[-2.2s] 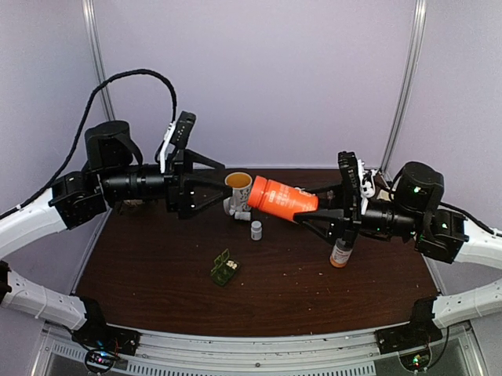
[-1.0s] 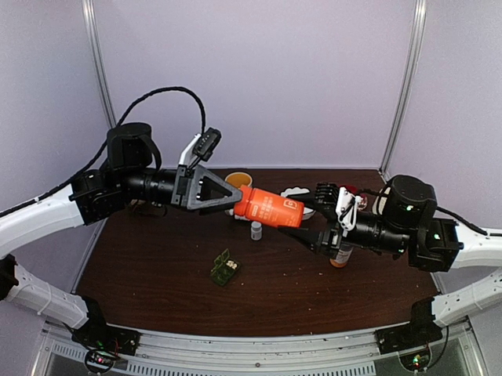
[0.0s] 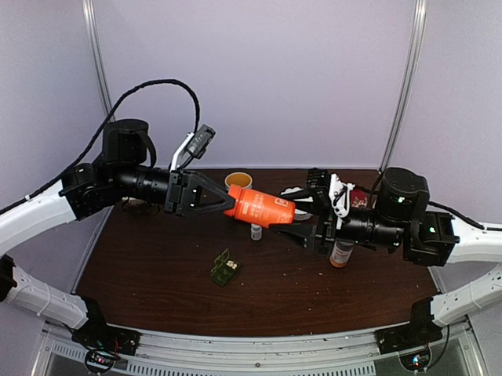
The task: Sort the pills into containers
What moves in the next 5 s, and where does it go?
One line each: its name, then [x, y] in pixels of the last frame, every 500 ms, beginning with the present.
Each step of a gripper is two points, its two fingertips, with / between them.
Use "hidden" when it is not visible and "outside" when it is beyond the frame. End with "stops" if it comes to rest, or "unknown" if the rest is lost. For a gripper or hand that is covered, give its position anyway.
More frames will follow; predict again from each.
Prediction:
orange pill bottle: [260, 207] [254, 204] [251, 210] [274, 200] [276, 195] [259, 197] [252, 198] [250, 198] [248, 199] [247, 204] [246, 207]
robot's left gripper: [234, 200]/[234, 203] [230, 182]/[223, 211] [226, 186]/[221, 217] [211, 165]/[212, 217] [213, 159]/[210, 171] [224, 186]/[221, 182] [225, 191]/[220, 187] [223, 196]/[220, 194] [221, 191]/[218, 198] [234, 173]/[228, 200] [236, 179]/[224, 220]
robot's right gripper: [270, 227]/[277, 203] [270, 216]/[270, 202] [269, 217]/[267, 207] [305, 210]/[305, 190] [293, 209]/[300, 181] [271, 220]/[278, 190] [264, 216]/[272, 186] [263, 218]/[271, 187] [260, 218]/[266, 193] [267, 220]/[273, 200] [259, 222]/[265, 203]

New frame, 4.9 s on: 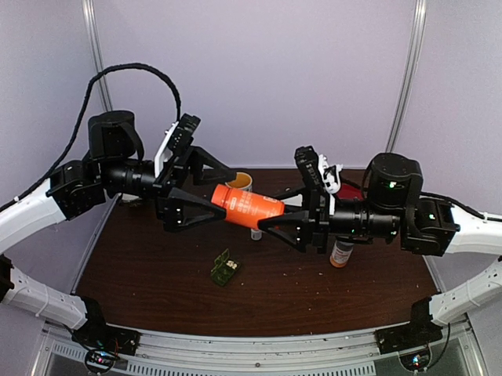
orange pill bottle: [247, 208] [243, 209] [241, 213] [234, 216] [194, 210] [169, 235] [168, 241] stops
robot's left gripper: [235, 177]/[225, 215] [231, 185]/[217, 237] [228, 189]/[219, 228] [227, 198]/[223, 223] [179, 200]/[192, 208] [159, 225]/[172, 232] [159, 227]/[180, 237] [148, 204]/[175, 216] [133, 192]/[163, 199] [130, 186]/[160, 191] [133, 188]/[162, 195]
robot's right gripper: [259, 223]/[266, 203] [257, 224]/[262, 205] [255, 225]/[260, 206] [255, 231]/[261, 210] [268, 218]/[285, 201] [269, 222]/[286, 205] [271, 226]/[286, 211] [251, 221]/[269, 210] [252, 223]/[270, 215] [250, 223]/[266, 216] [250, 228]/[263, 223]

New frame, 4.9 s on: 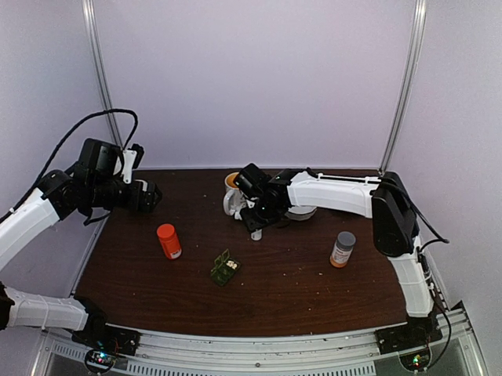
small white pill bottle: [256, 231] [256, 231] [267, 236] [270, 269] hidden [267, 279] stops
robot's left gripper: [132, 190]/[161, 196] [138, 184]/[167, 190] [146, 188]/[174, 194] [147, 193]/[175, 195] [161, 202]/[187, 205] [202, 224]/[228, 236] [245, 246]/[272, 262] [253, 260]/[275, 273] [254, 268]/[273, 279] [261, 271]/[274, 278] [264, 271]/[273, 276]
robot's right gripper: [249, 225]/[263, 220] [254, 229]/[263, 226] [264, 234]/[273, 230] [274, 270]/[282, 264] [257, 279]/[277, 266] [284, 251]/[306, 239] [298, 234]/[329, 224] [316, 223]/[349, 218] [323, 223]/[355, 219] stops

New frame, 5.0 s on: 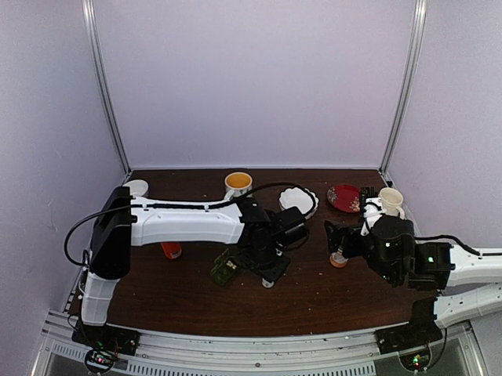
small white pill bottle: [267, 279] [260, 263] [257, 216] [266, 205] [271, 200] [271, 199] [270, 200] [268, 202] [259, 213] [257, 223] [255, 215]
white bottle cap: hidden hidden [248, 209] [254, 198] [256, 193] [256, 192] [256, 194] [254, 196] [245, 207] [244, 219] [241, 211]
robot's left gripper: [264, 271]/[273, 276] [255, 255]/[264, 259] [243, 208]/[251, 210] [251, 198]/[253, 198] [254, 193]/[255, 192] [254, 192]/[255, 192] [254, 195]/[255, 194] [252, 198]/[254, 197] [243, 212]/[247, 205] [210, 166]/[215, 168] [208, 178]/[201, 236]
robot's right gripper: [326, 223]/[358, 219] [315, 229]/[344, 221] [292, 235]/[304, 216] [293, 210]/[296, 192] [280, 217]/[282, 201] [275, 214]/[278, 202] [276, 211]/[277, 203] [272, 216]/[276, 204] [262, 226]/[269, 211] [263, 236]/[269, 222] [266, 214]/[267, 206]

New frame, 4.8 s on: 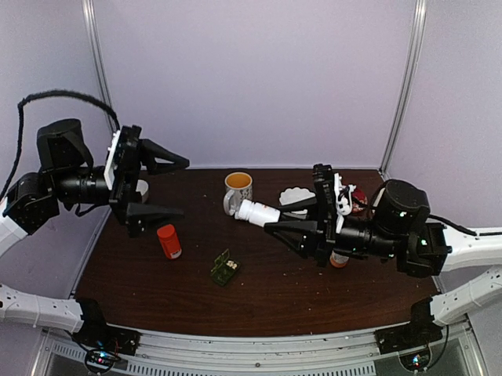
small white pill bottle: [259, 215] [250, 215] [241, 217] [236, 216] [236, 216] [234, 217] [235, 217] [236, 217] [237, 216] [239, 215] [254, 202]
white bottle cap: [245, 210] [236, 211] [226, 214] [221, 212] [221, 212] [220, 214] [220, 214] [221, 214] [222, 213] [223, 212] [230, 195]
robot's left gripper: [190, 163]/[186, 213] [219, 184]/[212, 233] [227, 188]/[221, 227] [226, 197]/[222, 221] [226, 202]/[223, 221] [229, 198]/[223, 231] [229, 196]/[223, 229] [228, 195]/[223, 227] [227, 200]/[223, 225] [227, 204]/[224, 222] [240, 186]/[240, 201]
robot's right gripper: [266, 225]/[269, 214] [259, 222]/[260, 217] [249, 224]/[250, 220] [245, 223]/[245, 219] [245, 221]/[246, 217] [243, 224]/[243, 220] [243, 224]/[243, 220] [244, 224]/[244, 220] [246, 222]/[246, 218] [247, 223]/[247, 218] [264, 209]/[265, 198]

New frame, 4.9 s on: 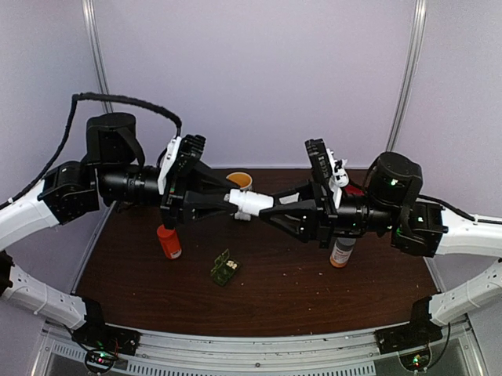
small white pill bottle: [252, 202] [271, 203] [276, 212] [273, 225] [271, 237] [263, 258] [258, 265] stops
white bottle cap: [231, 198] [223, 177] [207, 204] [195, 241] hidden [194, 279] stops
robot's left gripper: [238, 190]/[237, 206] [241, 176]/[244, 182] [200, 196]/[207, 198] [188, 255]/[197, 259] [192, 271]/[199, 276] [185, 268]/[205, 279] [176, 244]/[205, 257] [202, 251]/[224, 261] [210, 262]/[225, 270] [213, 262]/[223, 268] [215, 265]/[217, 267]
robot's right gripper: [260, 213]/[261, 202] [278, 207]/[282, 195] [281, 220]/[285, 209] [278, 230]/[281, 220] [276, 247]/[279, 238] [265, 269]/[268, 260] [262, 273]/[265, 264] stops

